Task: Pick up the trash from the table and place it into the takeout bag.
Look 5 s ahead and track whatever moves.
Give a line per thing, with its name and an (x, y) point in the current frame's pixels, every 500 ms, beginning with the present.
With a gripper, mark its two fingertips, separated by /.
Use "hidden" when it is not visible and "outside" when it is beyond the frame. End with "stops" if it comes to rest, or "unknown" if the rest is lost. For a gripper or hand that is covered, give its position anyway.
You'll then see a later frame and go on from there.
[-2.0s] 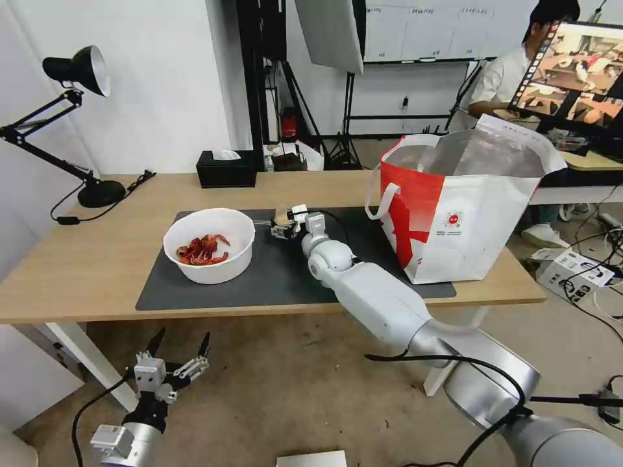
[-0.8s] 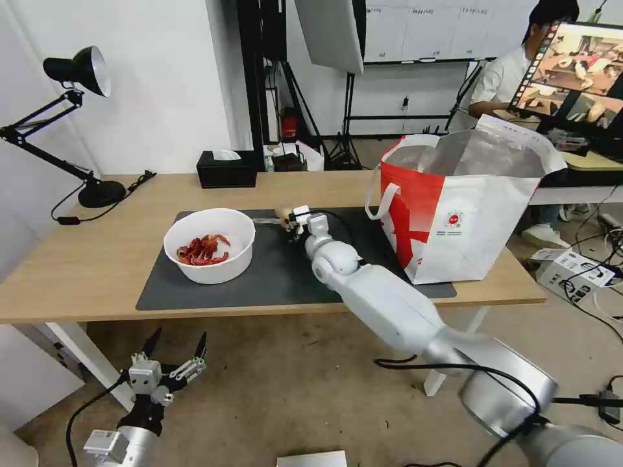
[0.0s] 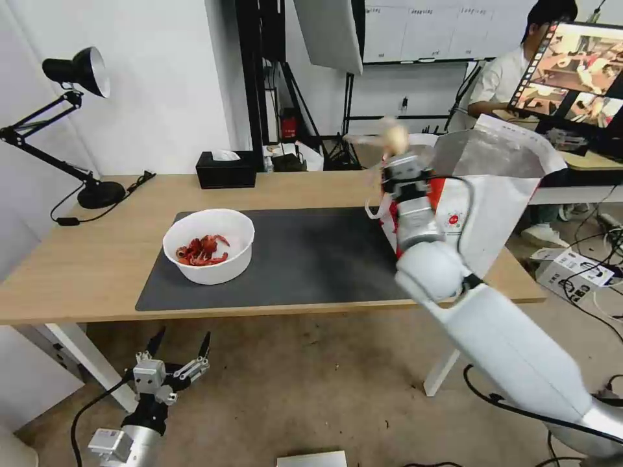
beige food scrap in plastic wrap: (390, 140) (448, 121) (459, 130) hidden hidden hidden hidden hidden hidden hidden hidden
robot's left gripper: (164, 331)/(210, 334) (167, 331)/(214, 335) (167, 331)/(214, 336) (170, 330)/(216, 334) (169, 327)/(216, 331) (166, 323)/(214, 328) (162, 326)/(210, 329) (162, 336)/(210, 340) (164, 339)/(211, 343) (142, 299)/(191, 302) (135, 226)/(179, 230)
robot's right gripper: (406, 139)/(402, 140) (459, 126)/(455, 127) (475, 138)/(453, 140) (491, 139)/(441, 144) (493, 137)/(438, 143) (438, 160)/(394, 161) (410, 248)/(376, 258) (414, 312)/(379, 321) (417, 307)/(380, 314) stops

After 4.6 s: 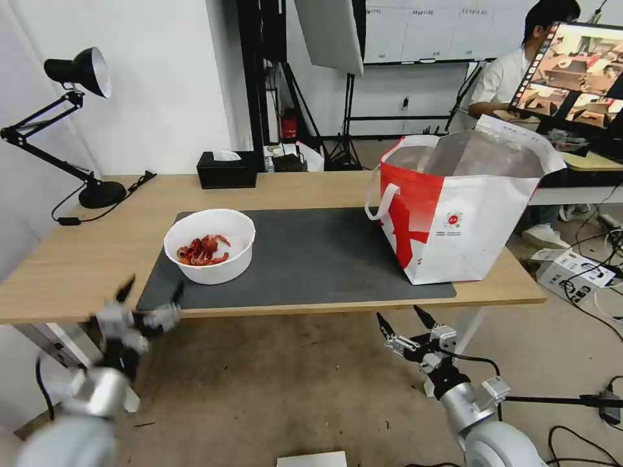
white bowl with crayfish shells: (209, 245) (209, 245) (209, 245) (209, 245) (209, 245) (209, 245) (216, 245) (215, 253) (246, 196) (306, 147) (370, 104)
robot's left gripper: (133, 277)/(183, 281) (139, 221)/(182, 226) (135, 222)/(174, 222) (142, 250)/(178, 245) (152, 249)/(185, 238) (172, 250)/(197, 240) (179, 248)/(188, 245) (180, 246)/(180, 246) (207, 180)/(207, 180) (273, 138)/(273, 138) (334, 85)/(334, 85)

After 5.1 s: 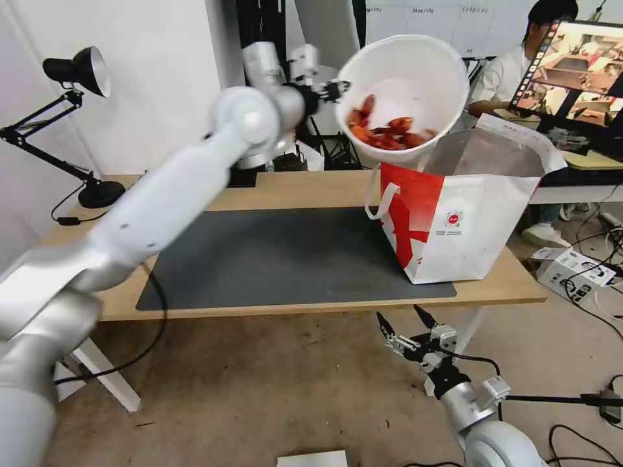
white bowl with crayfish shells: (402, 97) (425, 118) (443, 135) hidden hidden hidden hidden hidden hidden hidden hidden
robot's left gripper: (352, 84)/(352, 84) (401, 105)/(401, 105) (397, 121)/(397, 121) (417, 145)/(418, 145) (411, 154)/(433, 157) (355, 128)/(397, 129) (268, 160)/(304, 159) (223, 206)/(257, 215) (209, 216)/(242, 236) (185, 267)/(218, 288) (142, 287)/(184, 300)

